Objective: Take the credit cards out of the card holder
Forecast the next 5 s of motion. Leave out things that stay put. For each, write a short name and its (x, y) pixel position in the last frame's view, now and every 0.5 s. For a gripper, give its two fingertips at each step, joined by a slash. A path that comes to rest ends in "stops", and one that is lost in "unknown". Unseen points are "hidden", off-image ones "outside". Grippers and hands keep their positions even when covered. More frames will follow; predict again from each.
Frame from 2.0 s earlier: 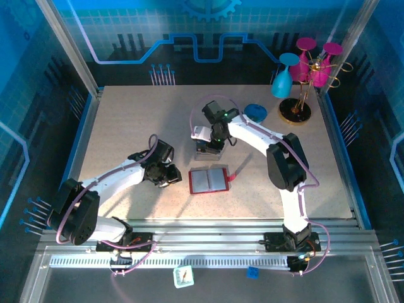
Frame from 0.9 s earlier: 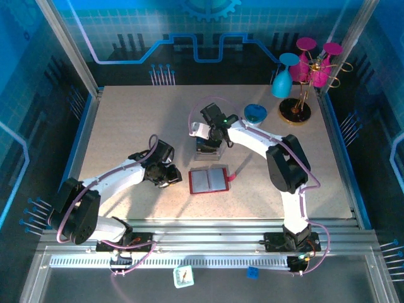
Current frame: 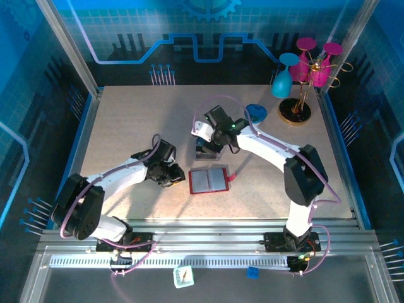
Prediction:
robot's left gripper: (179, 181)/(183, 180) (188, 185)/(188, 185) (190, 184)/(190, 184) (190, 186)/(190, 186) (191, 186)/(191, 186) (192, 185)/(192, 185) (191, 181)/(192, 180) (198, 178)/(201, 177) (201, 179)/(203, 178) (205, 176)/(208, 175) (215, 174)/(222, 170)
robot's right gripper: (207, 147)/(211, 139) (207, 165)/(211, 164) (199, 179)/(201, 179) (196, 183)/(200, 183) (198, 182)/(203, 183) (202, 182)/(207, 183) (205, 181)/(208, 182) (204, 180)/(207, 182) (205, 178)/(208, 180) (213, 165)/(216, 167) (222, 166)/(226, 168)

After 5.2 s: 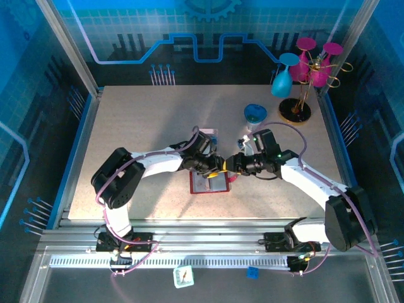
red card holder: (210, 181) (210, 181) (210, 181) (210, 181) (210, 181) (210, 181) (210, 181) (213, 180) (218, 179) (215, 179) (215, 179)
pink credit card: (207, 180) (206, 180) (204, 180) (203, 180) (203, 181) (203, 180) (203, 180) (206, 179) (213, 177) (211, 177) (215, 176)
robot's left gripper: (218, 174)/(226, 171) (220, 179)/(228, 176) (214, 179)/(223, 176) (195, 183)/(202, 179) (195, 183)/(198, 182) (196, 183)/(196, 183) (196, 183)/(196, 183) (195, 184)/(195, 184) (197, 182)/(198, 182) (205, 180)/(205, 180) (203, 180)/(203, 180)
robot's right gripper: (224, 168)/(228, 169) (225, 170)/(230, 172) (221, 172)/(225, 173) (205, 176)/(208, 177) (206, 178)/(209, 179) (208, 181)/(211, 182) (205, 180)/(207, 181) (211, 177)/(212, 177) (216, 178)/(216, 178) (214, 177)/(214, 178) (218, 177)/(218, 177)

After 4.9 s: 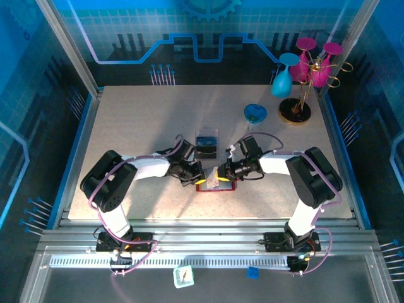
pink credit card: (213, 177) (222, 170) (223, 145) (218, 136) (211, 131) (210, 131) stops
robot's left gripper: (204, 180)/(204, 180) (202, 181)/(202, 181) (192, 176)/(199, 174) (174, 180)/(185, 176) (167, 185)/(178, 180) (164, 189)/(175, 183) (163, 189)/(175, 183) (158, 189)/(177, 180) (150, 175)/(172, 170) (133, 148)/(156, 147) (128, 143)/(150, 142)
robot's right gripper: (216, 177)/(217, 177) (226, 170)/(226, 170) (228, 146)/(228, 146) (217, 125)/(217, 125) (210, 128)/(210, 128) (211, 130)/(211, 130) (209, 132)/(209, 128) (210, 131)/(211, 122) (228, 141)/(237, 121) (256, 153)/(275, 144) (259, 147)/(280, 143)

